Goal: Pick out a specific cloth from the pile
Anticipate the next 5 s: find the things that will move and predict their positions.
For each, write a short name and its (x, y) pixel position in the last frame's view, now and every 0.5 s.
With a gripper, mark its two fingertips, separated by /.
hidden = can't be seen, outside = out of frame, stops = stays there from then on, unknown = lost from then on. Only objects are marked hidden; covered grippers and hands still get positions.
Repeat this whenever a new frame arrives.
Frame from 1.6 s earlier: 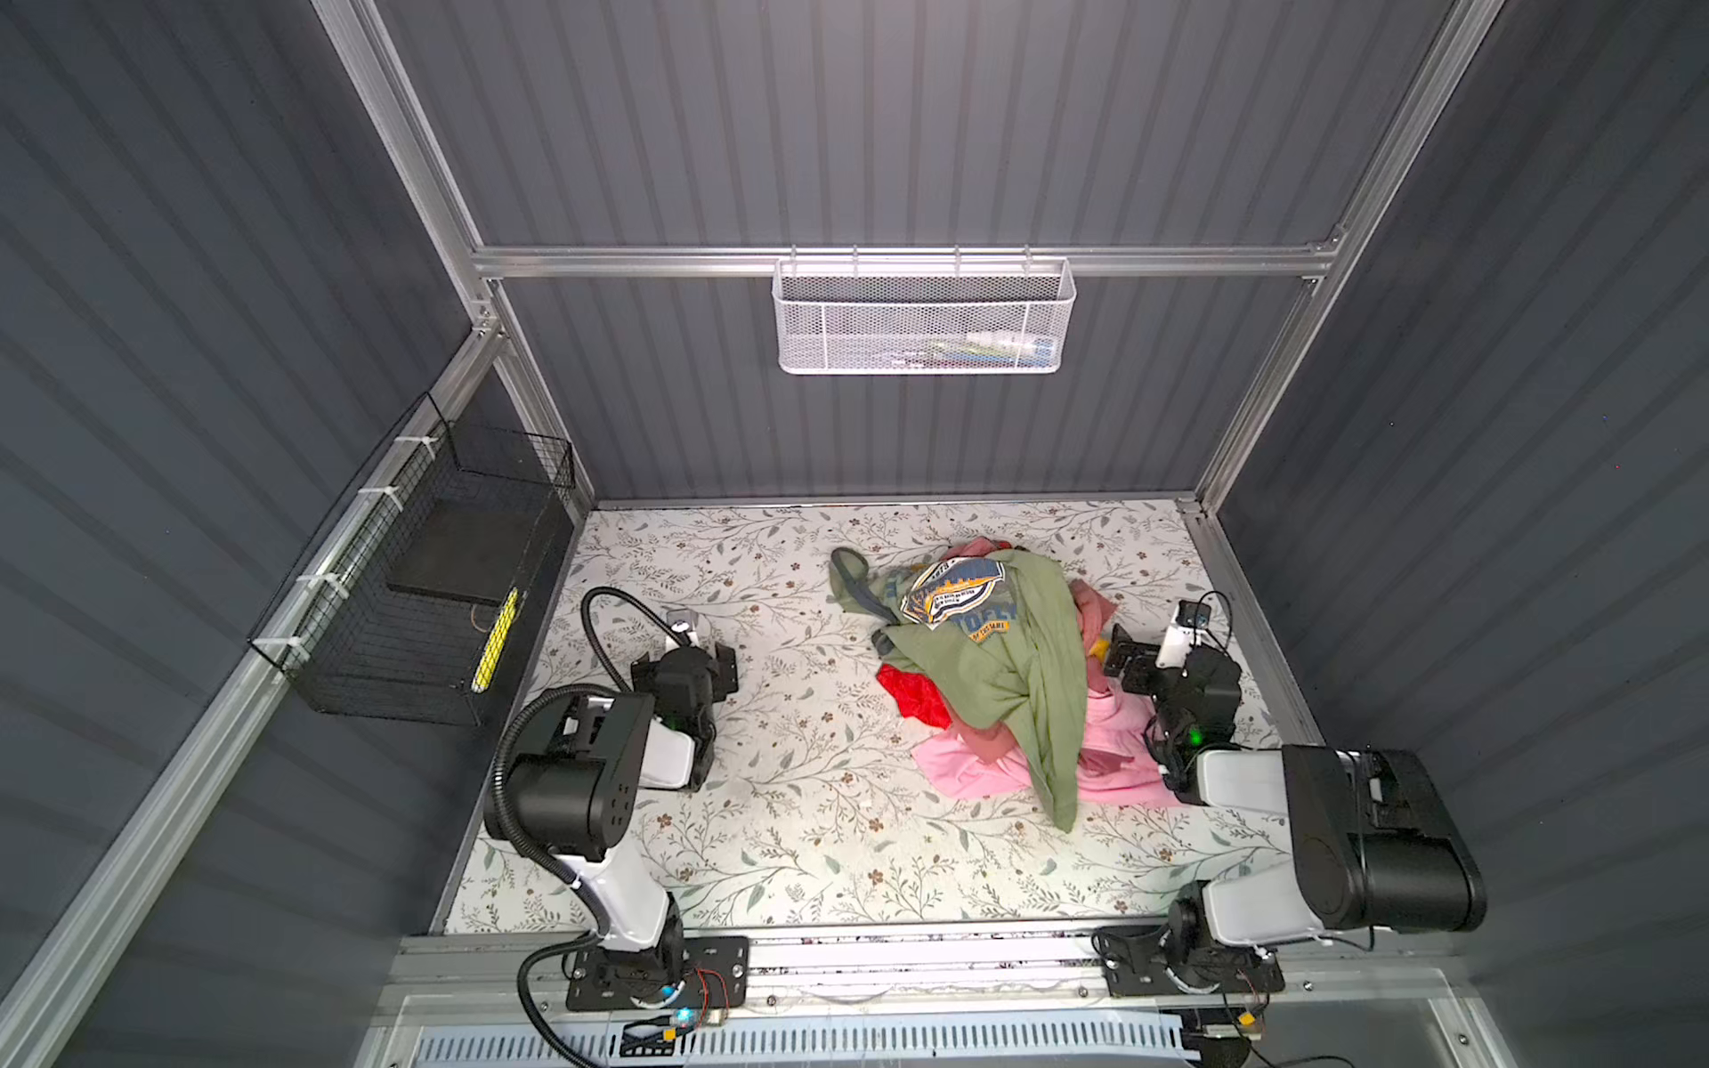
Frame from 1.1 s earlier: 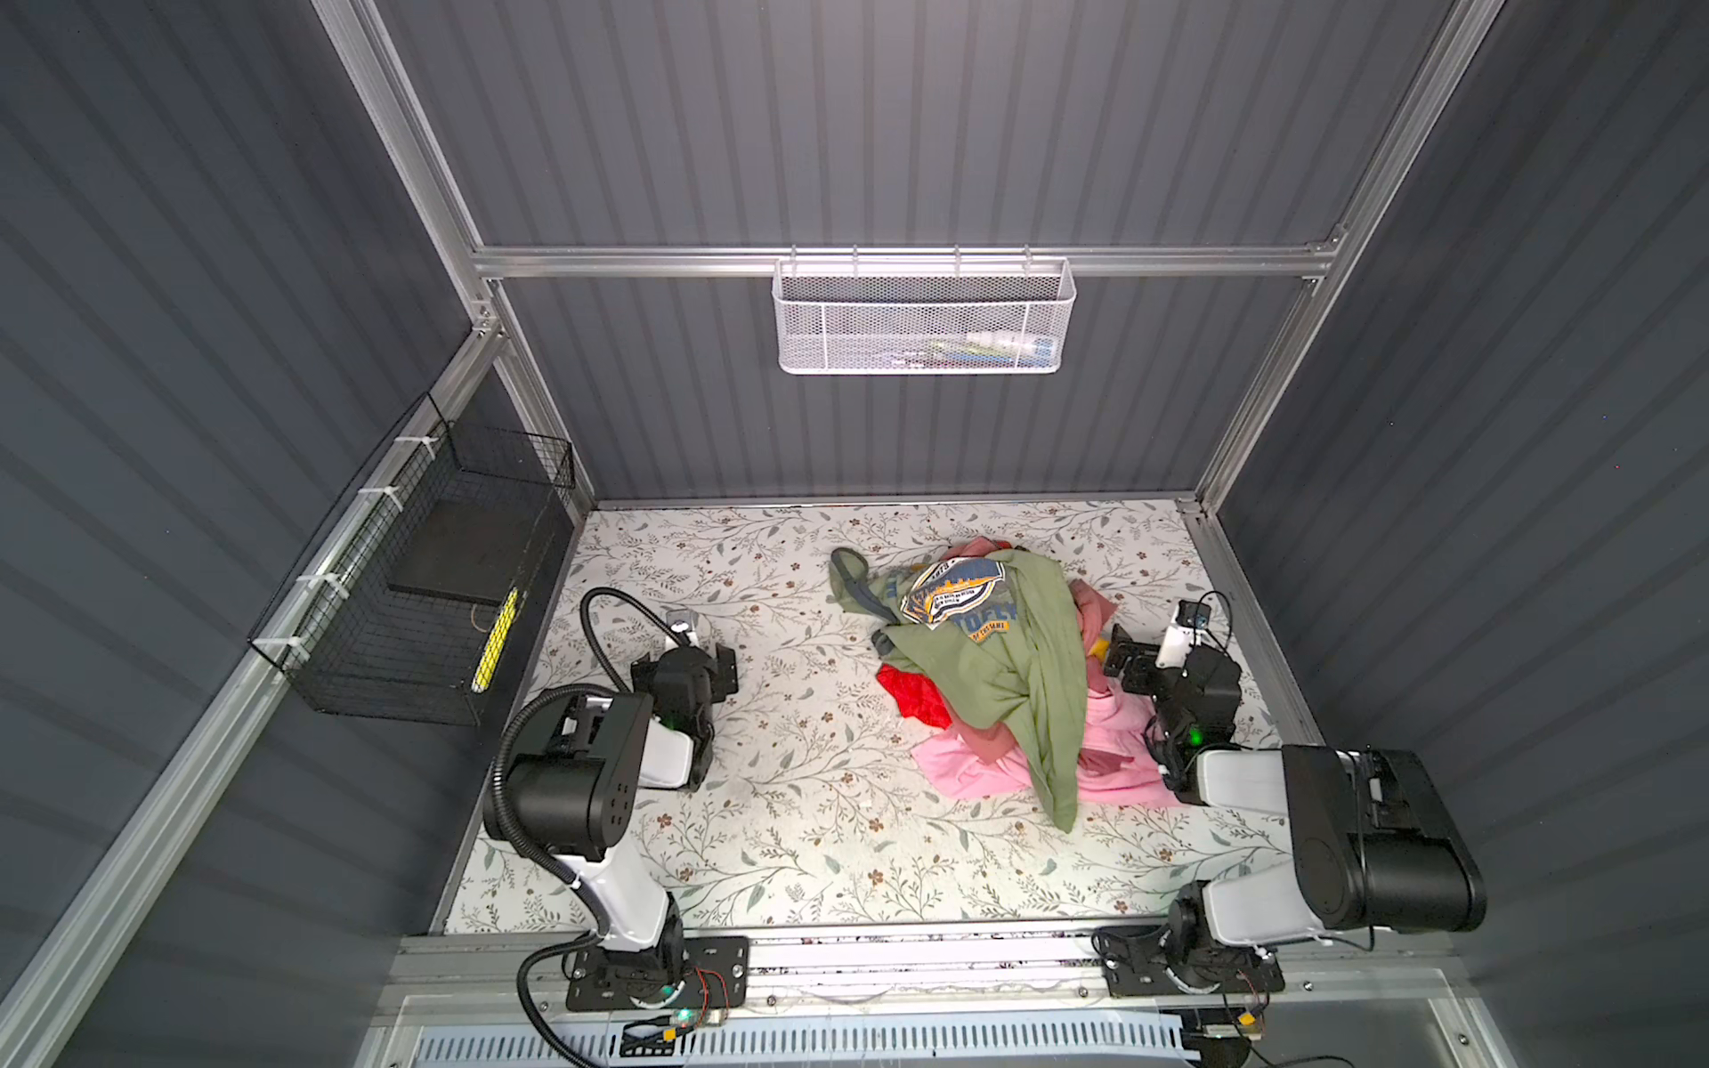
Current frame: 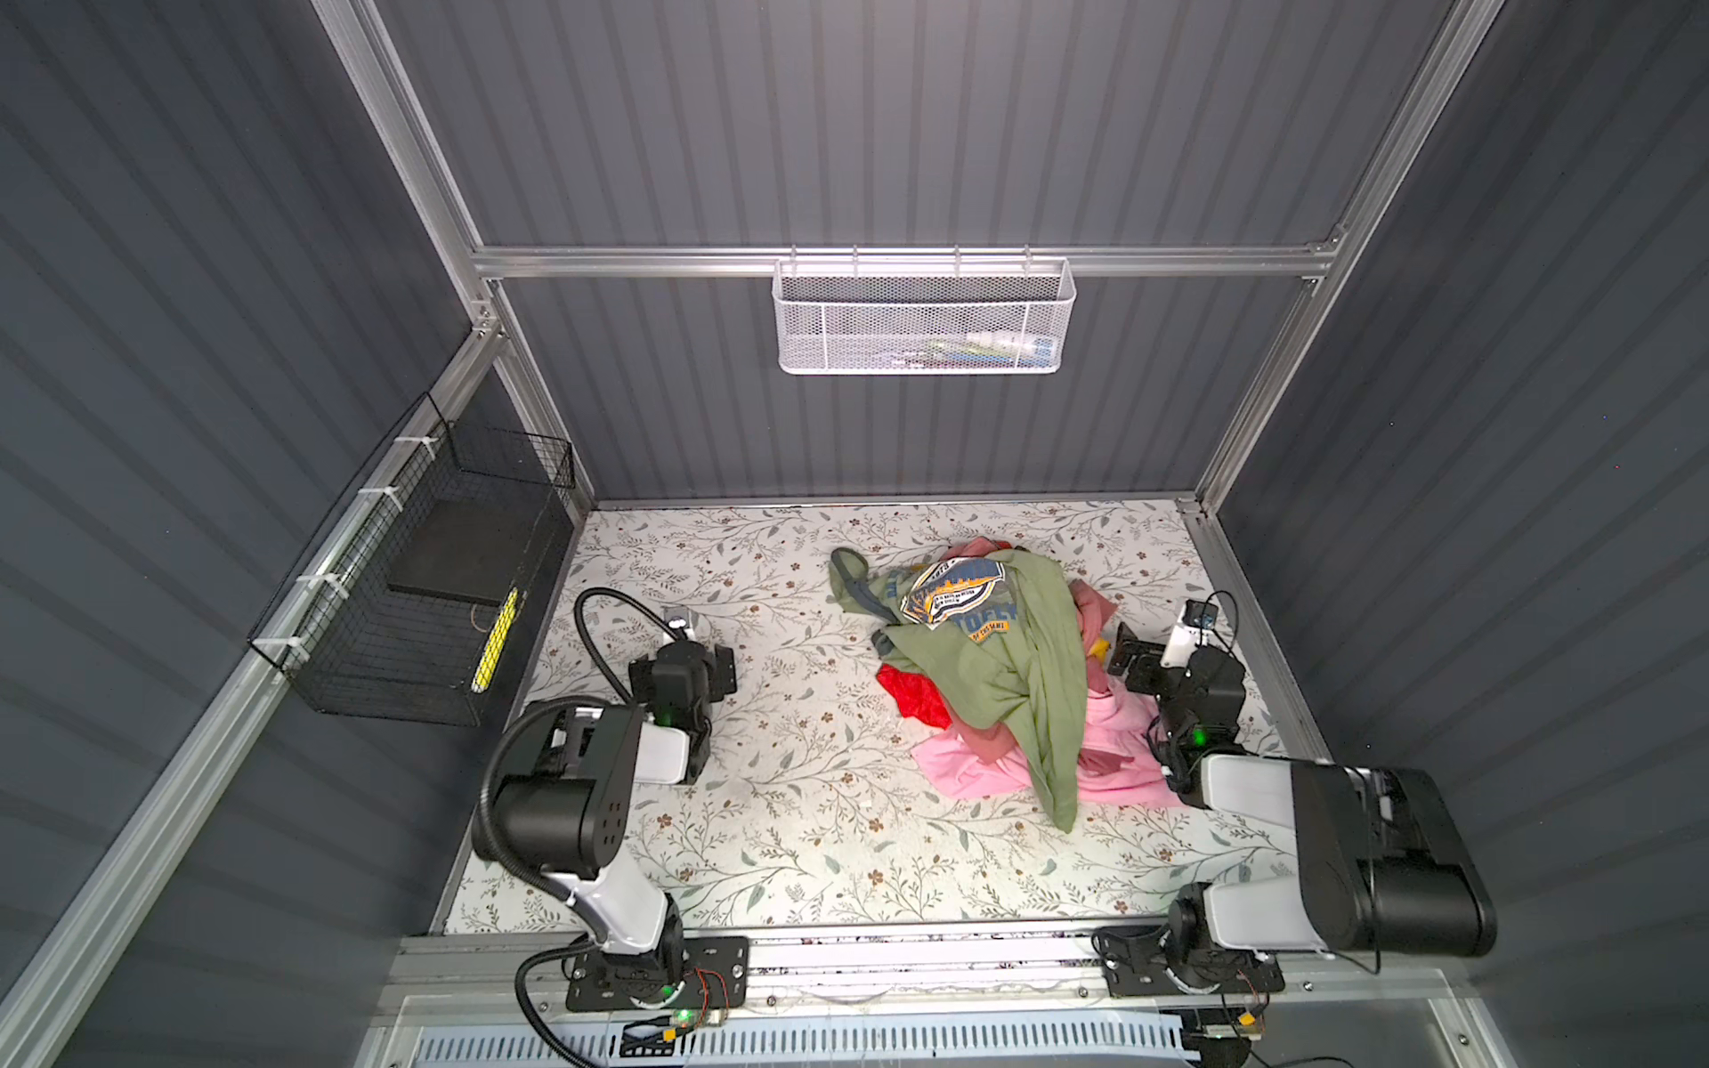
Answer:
dusty red cloth: (1044, 670) (1044, 670) (1044, 670) (1044, 670) (1044, 670) (1044, 670) (1044, 670) (1044, 670) (1044, 670) (1053, 670) (1078, 657)
robot's left gripper: (649, 657)/(713, 648) (659, 651)/(725, 629) (679, 688)/(741, 664) (712, 697)/(774, 680) (749, 693)/(814, 686) (811, 685)/(876, 694) stops
robot's right gripper: (1126, 626)/(1190, 635) (1157, 621)/(1204, 655) (1131, 697)/(1153, 735) (1126, 731)/(1142, 764) (1118, 752)/(1132, 780) (1113, 707)/(1132, 731) (1103, 644)/(1121, 661) (1093, 662)/(1112, 676) (1075, 670)/(1077, 671) (1101, 634)/(1101, 634) (1124, 583)/(1125, 583)

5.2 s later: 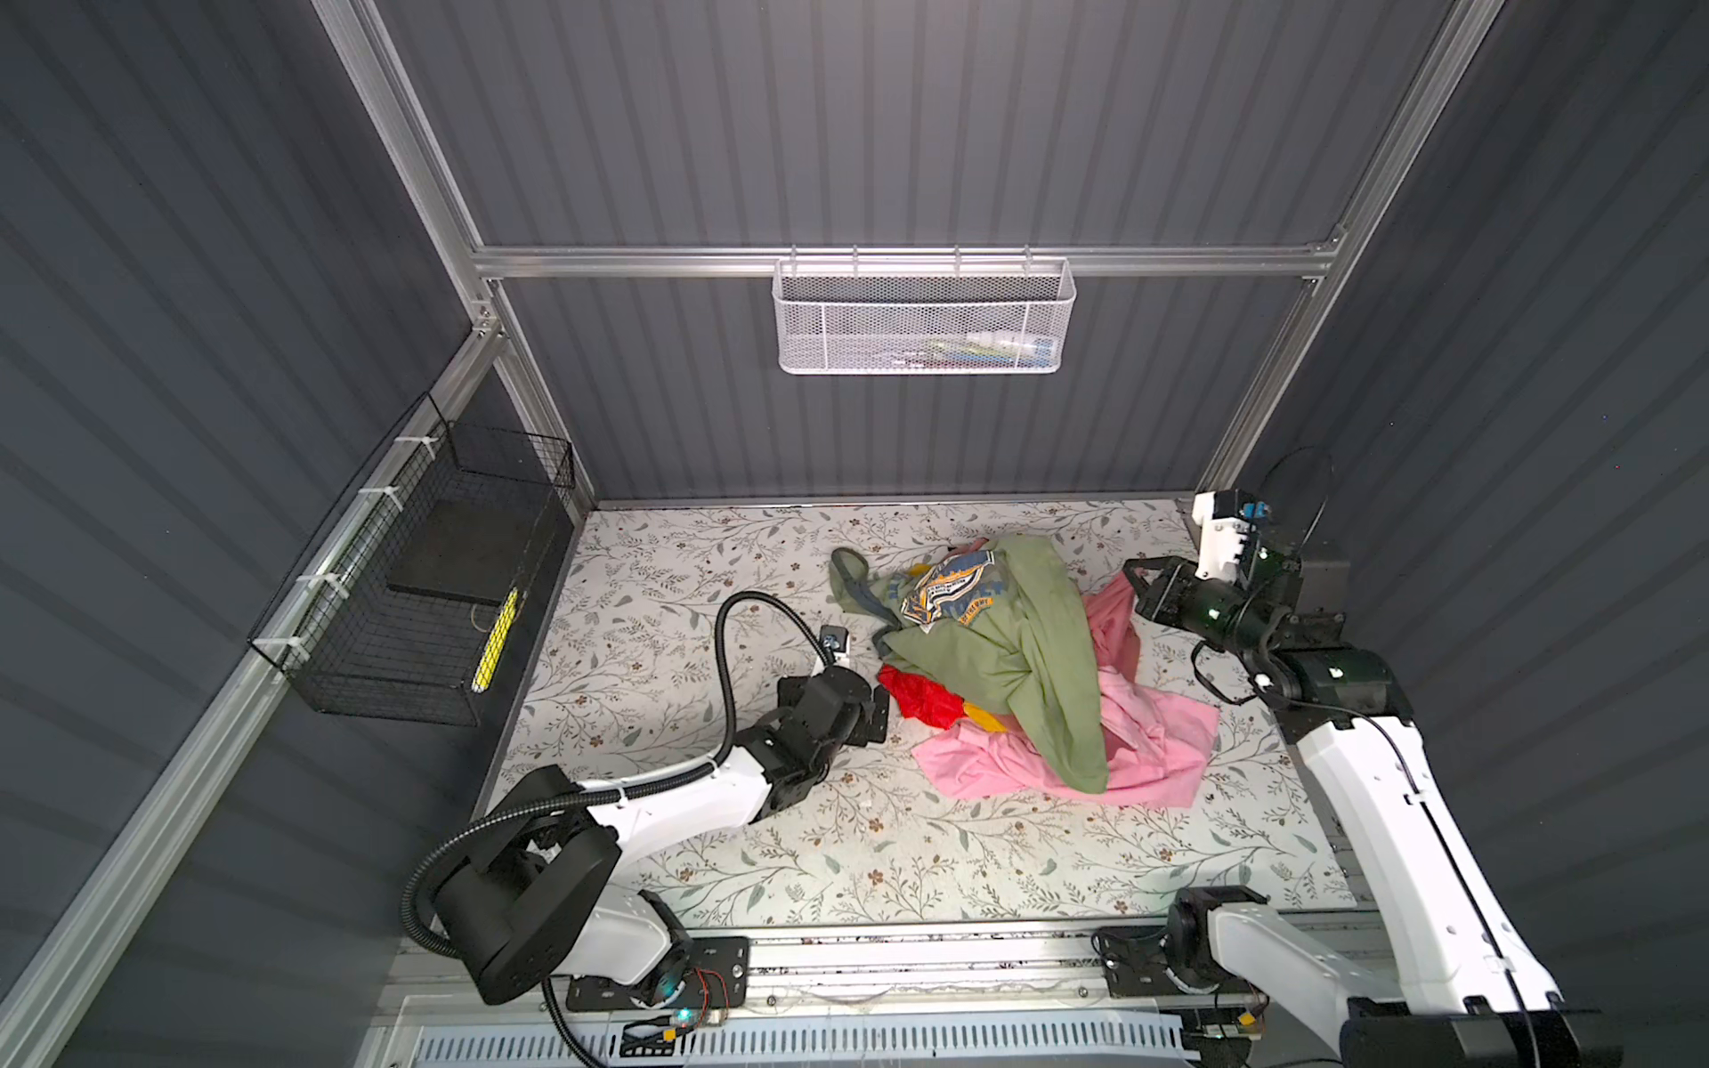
dusty red cloth: (1092, 649) (1098, 622) (1102, 607) (1110, 643) (1116, 680) (1116, 690) (1118, 694) (1123, 692) (1122, 679) (1141, 634) (1136, 581)
robot's left gripper: (814, 681)/(880, 691) (831, 681)/(896, 693) (862, 664)/(926, 682) (884, 655)/(948, 678) (890, 658)/(954, 683) (987, 630)/(1048, 674) (1040, 660)/(1098, 703) (1087, 651)/(1088, 652) (1112, 609)/(1114, 609) (1177, 508)/(1179, 509) (1191, 435)/(1193, 437)
robot's right gripper: (1128, 564)/(1129, 564) (1136, 531)/(1136, 531) (1151, 502)/(1152, 502) (1170, 443)/(1171, 443) (1055, 569)/(1056, 569) (1049, 580)/(1050, 580) (1060, 577)/(1061, 577) (1101, 587)/(1105, 588) (1122, 591)/(1177, 608) (1142, 621)/(1206, 640) (1147, 615)/(1214, 629)

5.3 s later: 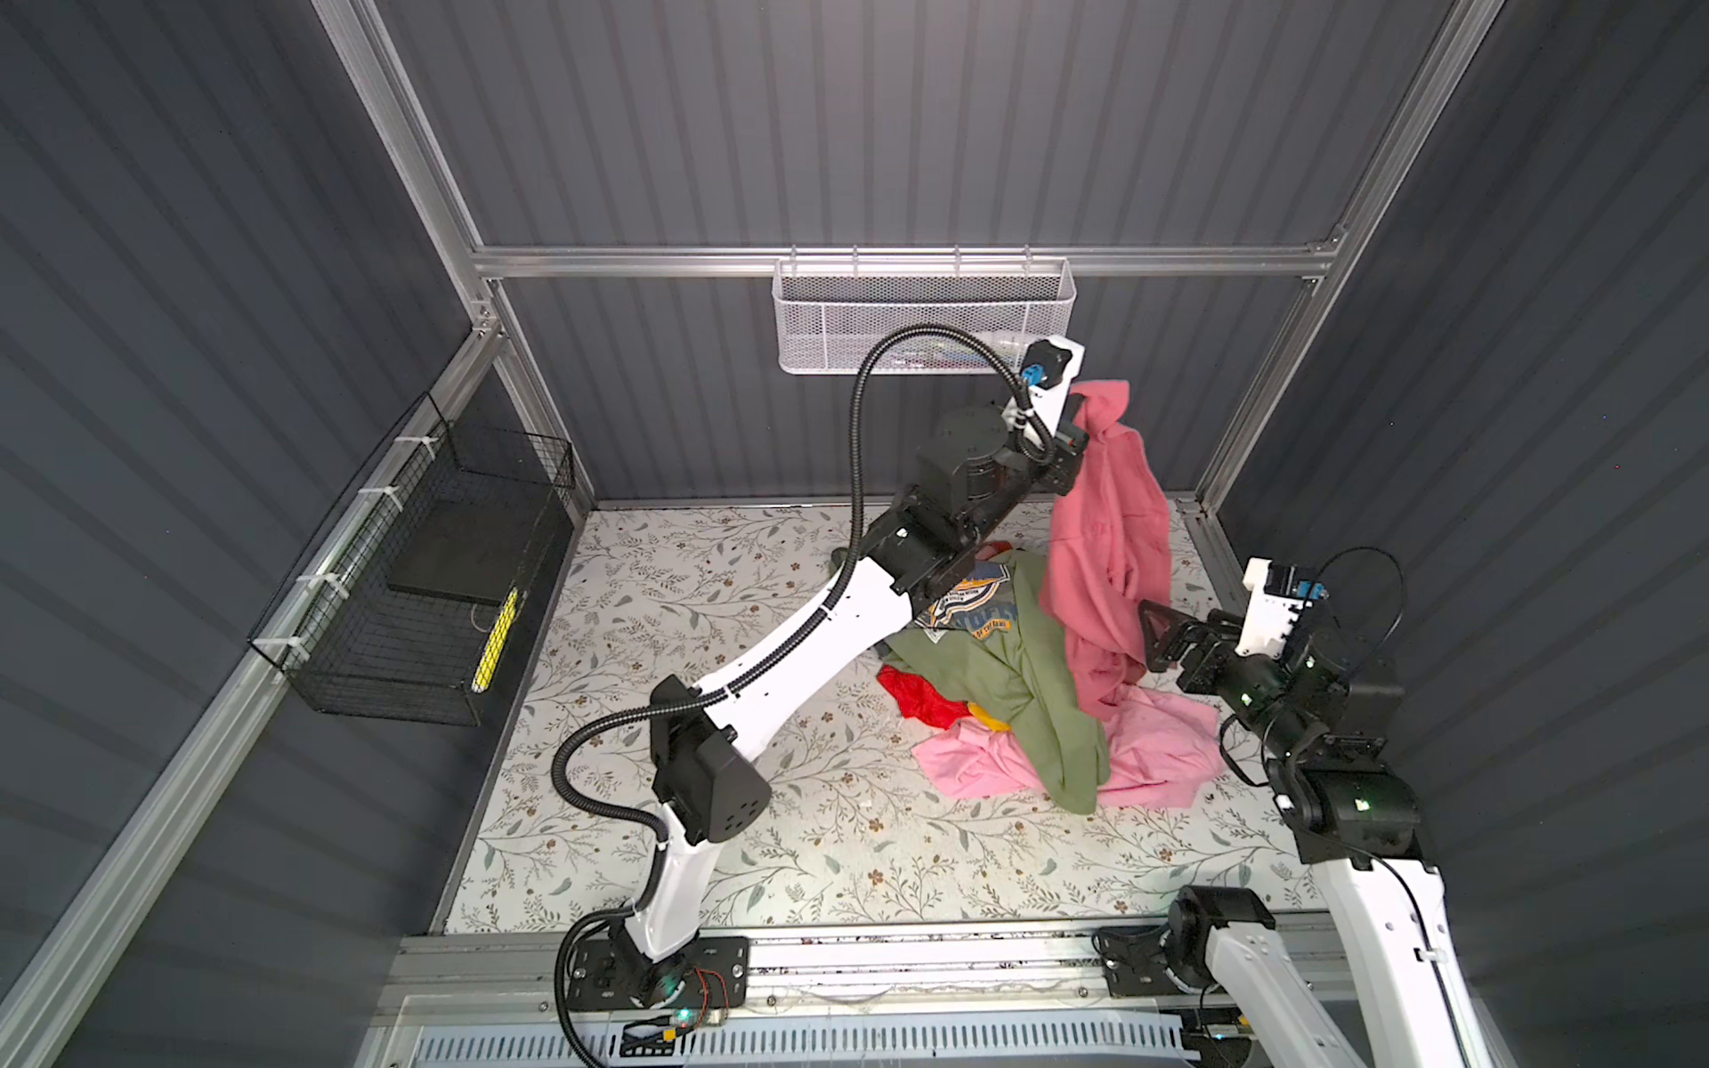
dusty red cloth: (1106, 547) (1018, 537) (881, 558) (786, 584) (758, 615) (754, 631) (761, 630) (761, 636) (754, 644) (745, 645) (742, 635)
robot's left gripper: (1086, 390)/(1088, 391) (931, 369)/(933, 370) (817, 409)/(819, 409) (739, 482)/(741, 482) (648, 528)/(649, 528) (680, 560)/(681, 560) (785, 532)/(786, 532) (784, 621)/(786, 621) (743, 580)/(800, 589) (749, 641)/(807, 656) (753, 650)/(772, 654)
robot's right gripper: (1141, 606)/(1205, 612) (1115, 608)/(1170, 606) (1093, 619)/(1141, 615) (1077, 629)/(1120, 620) (1068, 632)/(1111, 621) (1059, 634)/(1102, 624) (1049, 640)/(1094, 629) (1048, 642)/(1094, 632) stops

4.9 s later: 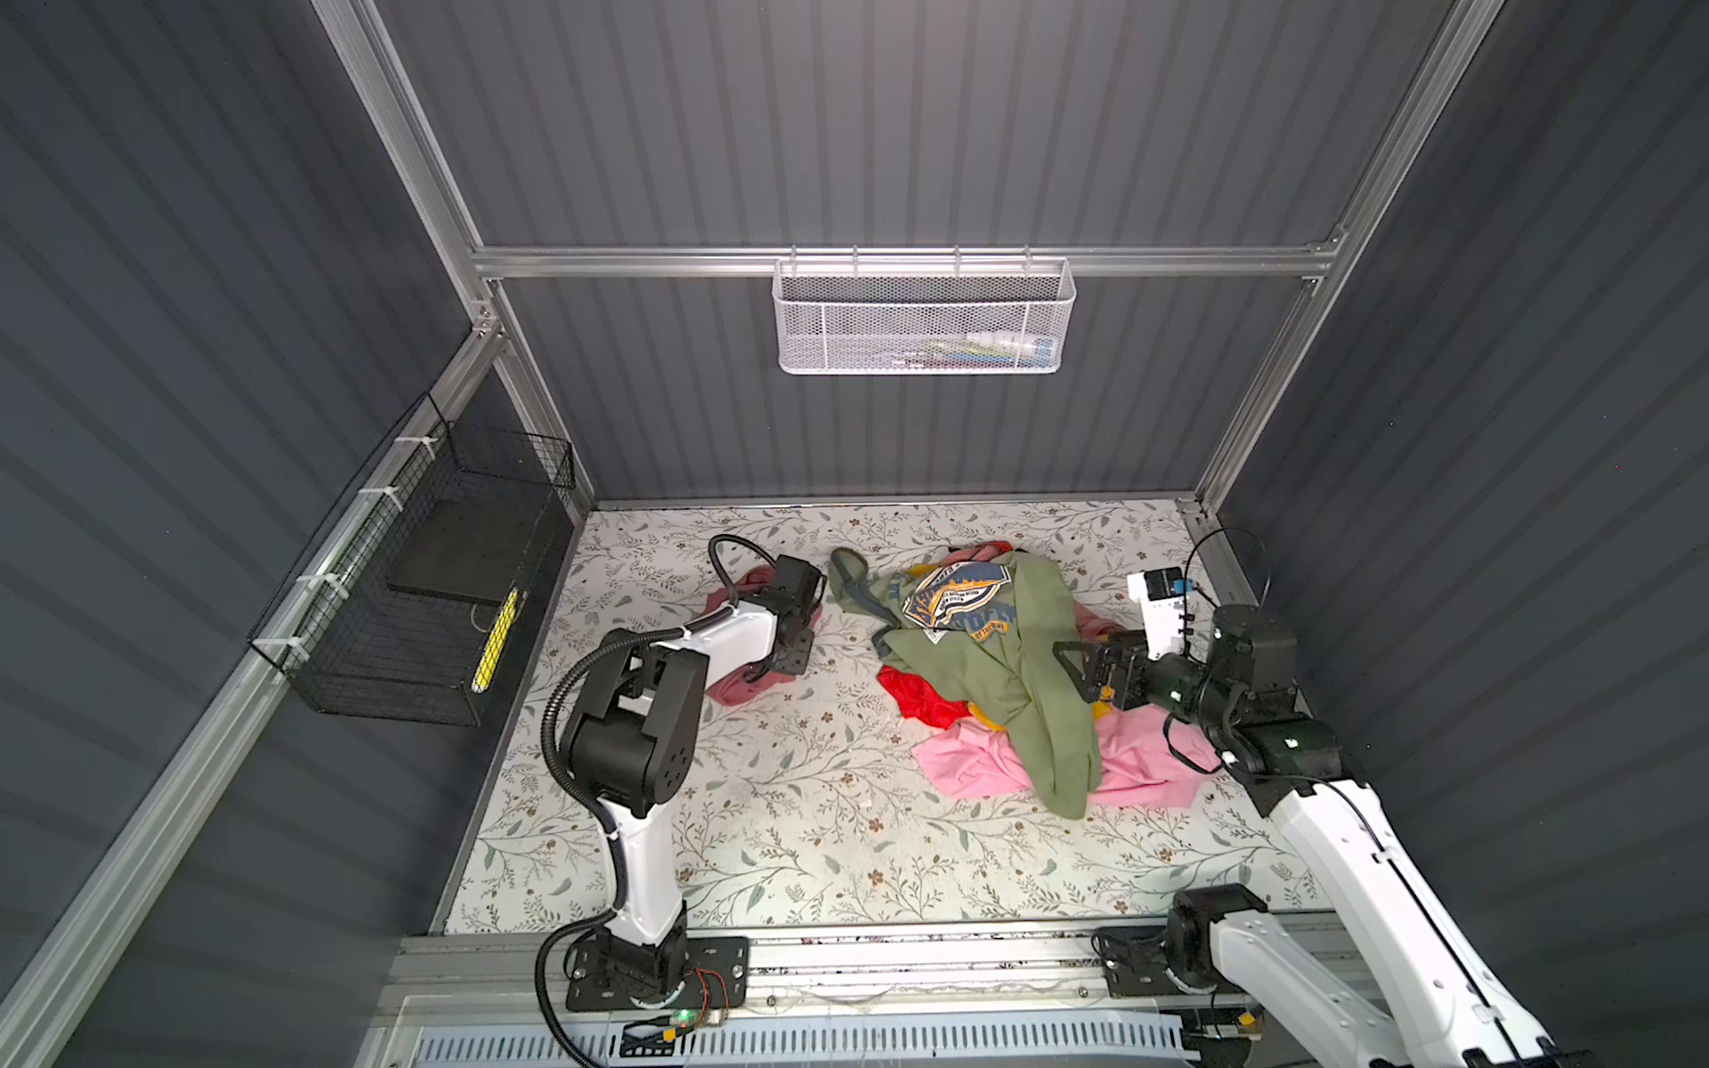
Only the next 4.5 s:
dusty red cloth: (748, 638) (719, 620) (711, 615) stops
robot's left gripper: (760, 651)/(784, 656) (720, 635)/(736, 639) (703, 635)/(726, 642) (685, 628)/(744, 640) (688, 622)/(754, 626) (674, 652)/(743, 649) (668, 649)/(738, 644) (663, 651)/(732, 645) (663, 650)/(732, 645) (636, 662)/(703, 651)
robot's right gripper: (1056, 645)/(1107, 634) (1057, 645)/(1108, 634) (1058, 643)/(1111, 633) (1057, 643)/(1110, 632) (1059, 642)/(1113, 631) (1087, 637)/(1153, 632) (1104, 628)/(1174, 628) stops

